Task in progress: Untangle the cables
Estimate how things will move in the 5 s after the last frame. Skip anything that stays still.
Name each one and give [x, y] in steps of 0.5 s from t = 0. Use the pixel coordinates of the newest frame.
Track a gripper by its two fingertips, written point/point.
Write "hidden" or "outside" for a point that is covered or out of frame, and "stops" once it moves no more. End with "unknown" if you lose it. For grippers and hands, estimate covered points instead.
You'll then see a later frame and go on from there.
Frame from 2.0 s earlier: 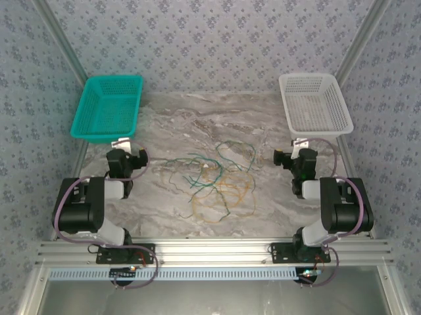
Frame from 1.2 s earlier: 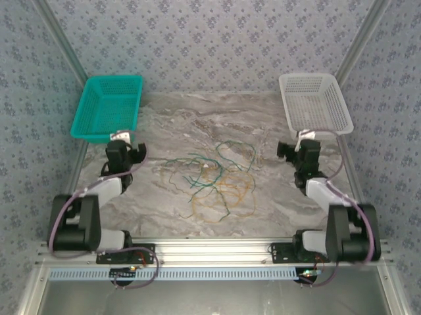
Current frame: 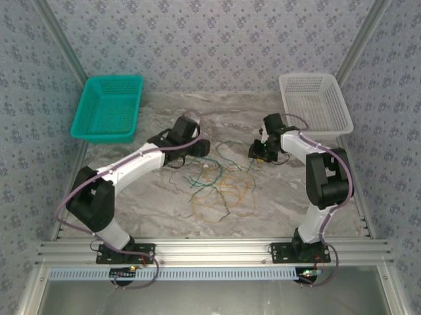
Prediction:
green cable: [237, 154] [233, 142] [229, 130] [227, 120] [225, 114] [225, 114] [220, 121] [210, 127] [201, 142] [198, 148] [208, 140]
yellow cable: [236, 156] [232, 143] [229, 129] [227, 118] [225, 111] [224, 110] [221, 118] [218, 128] [201, 151] [201, 157] [201, 148]
robot's left gripper: [190, 144]/[206, 146] [182, 164]/[198, 165] [189, 133]/[206, 135] [186, 121]/[200, 124] [190, 124]/[201, 128] [176, 130]/[190, 138] [187, 131]/[198, 144] [194, 138]/[195, 138] stops
robot's right gripper: [251, 156]/[258, 159] [252, 154]/[253, 154] [254, 134]/[254, 134] [242, 121]/[242, 121] [240, 116]/[241, 116] [253, 111]/[254, 111] [244, 122]/[244, 122] [239, 125]/[243, 125] [227, 133]/[240, 128] [195, 150]/[203, 144] [203, 141]/[204, 141]

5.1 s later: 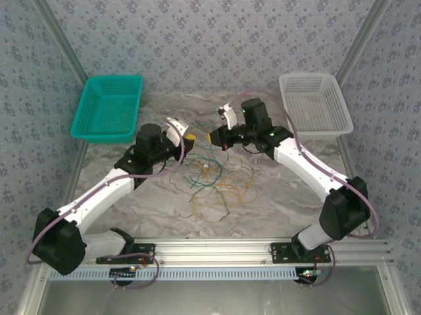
green cable: [210, 138] [224, 118] [288, 114] [294, 106] [300, 97] [305, 89] [306, 97] [307, 106] [308, 112] [309, 116] [313, 117]
yellow cable: [201, 146] [185, 128] [160, 138] [169, 138] [178, 137] [187, 136] [187, 136] [187, 136] [187, 137] [188, 137] [196, 129]
robot's left gripper: [194, 137]/[194, 138] [176, 132]/[177, 132] [155, 126]/[155, 127] [172, 120]/[173, 120] [187, 123]/[188, 123] [188, 123]/[189, 123] [189, 121]/[190, 121] [188, 120]/[189, 121] [189, 123]/[189, 123] [192, 124]/[193, 125] [198, 110]/[198, 110]
robot's right gripper: [208, 137]/[208, 136] [251, 117]/[252, 117] [288, 113]/[288, 113] [307, 102]/[308, 102] [315, 95]/[315, 96] [317, 92]/[318, 92] [301, 75]/[301, 76] [322, 86]/[322, 86] [307, 105]/[320, 112] [293, 91]/[314, 97] [212, 162]/[222, 147]

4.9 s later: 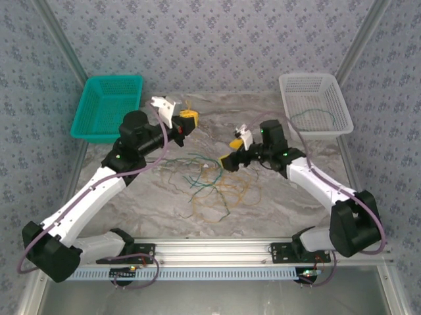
yellow cable: [196, 130] [197, 125] [196, 114] [210, 113] [214, 112] [216, 110] [213, 110] [212, 114] [190, 122] [145, 113] [124, 95]
robot's left gripper: [197, 114]/[197, 115] [190, 106]/[190, 106] [171, 113]/[172, 114] [183, 119]/[183, 119] [204, 132]/[206, 134] [216, 133]/[224, 144] [220, 132]/[224, 137] [211, 126]/[211, 127] [186, 116]/[187, 116] [161, 108]/[162, 108] [110, 98]/[111, 98]
robot's right gripper: [219, 158]/[230, 145] [204, 150]/[209, 143] [208, 107]/[208, 107] [206, 101]/[206, 101] [206, 98]/[206, 98] [202, 98]/[203, 98] [198, 100]/[198, 100] [202, 105]/[205, 105] [212, 108]/[225, 107] [222, 116]/[238, 113] [225, 127]/[240, 125]

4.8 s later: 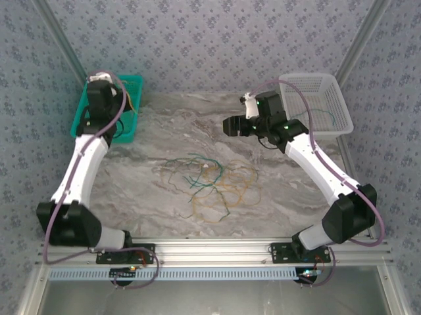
yellow cable: [128, 99] [119, 90] [117, 106] hidden [113, 117] stops
robot's left gripper: [120, 94]/[120, 94] [98, 98]/[98, 98] [102, 111]/[105, 111] [101, 104]/[121, 100] [155, 146]/[175, 146] [200, 164]/[212, 167] [200, 156]/[210, 157] [159, 156]/[170, 152] [149, 165]/[162, 161] [151, 167]/[164, 163] [151, 163]/[164, 159]
robot's right gripper: [224, 125]/[240, 123] [227, 128]/[242, 126] [229, 129]/[245, 126] [229, 132]/[245, 129] [243, 142]/[257, 142] [250, 152]/[261, 153] [240, 149]/[250, 149] [196, 151]/[205, 145] [193, 159]/[200, 154] [196, 155]/[197, 155] [200, 144]/[201, 144]

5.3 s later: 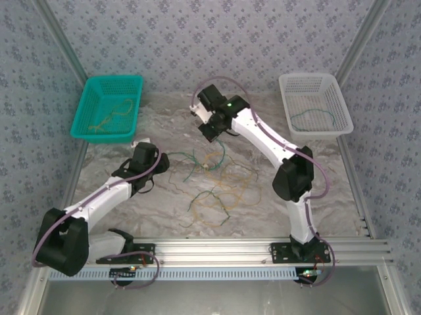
green cable: [210, 156] [213, 158] [216, 161] [215, 175] [213, 174] [211, 167] [209, 159] [216, 149] [229, 138] [245, 138] [285, 136]
green cable: [209, 156] [211, 158] [213, 159] [211, 174] [209, 173] [206, 167] [202, 159] [199, 151] [195, 140] [187, 137] [169, 142]
tangle of yellow cables: [222, 190] [223, 194] [223, 199] stops
robot's left gripper: [150, 162]/[163, 158] [149, 159]/[163, 155] [157, 133]/[170, 132] [179, 129]/[191, 137] [198, 133]/[208, 145] [207, 139]/[212, 147] [204, 139]/[205, 139] [182, 137]/[183, 137] [164, 140]/[164, 140] [140, 141]/[141, 141] [129, 143]/[130, 143]
robot's right gripper: [209, 132]/[209, 132] [225, 116]/[226, 116] [224, 128]/[224, 128] [215, 147]/[215, 146] [212, 147]/[212, 146] [215, 138]/[215, 138] [221, 136]/[221, 136] [241, 127]/[241, 127] [247, 127]/[248, 127] [267, 122]/[267, 122] [301, 126]/[301, 126]

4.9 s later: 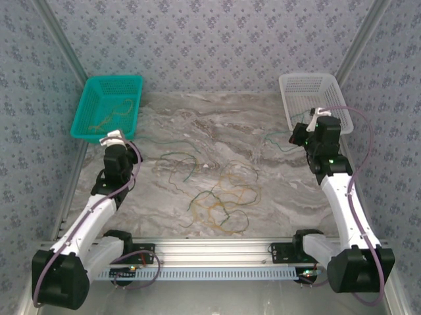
green cable: [282, 140] [300, 123] [311, 110] [308, 113] stops
green cable: [166, 143] [184, 136] [212, 157] [221, 156] [228, 152] [228, 145] [227, 138] [225, 133] [232, 133] stops
robot's left gripper: [128, 143]/[129, 143] [146, 127]/[147, 127] [174, 127]/[175, 127] [185, 126]/[186, 127] [191, 126]/[191, 127] [193, 125]/[194, 125] [191, 125]/[192, 126] [214, 139]/[215, 139] [229, 139]/[230, 140] [232, 142]/[233, 142] [235, 144]/[235, 145]
robot's right gripper: [298, 126]/[298, 126] [319, 114]/[319, 114] [332, 105]/[332, 105] [324, 87]/[329, 100] [259, 111]/[276, 111] [219, 155]/[229, 137] [227, 132]/[227, 132] [222, 118]/[222, 118] [229, 113]/[229, 113] [220, 118]/[221, 118] [217, 119]/[218, 119]

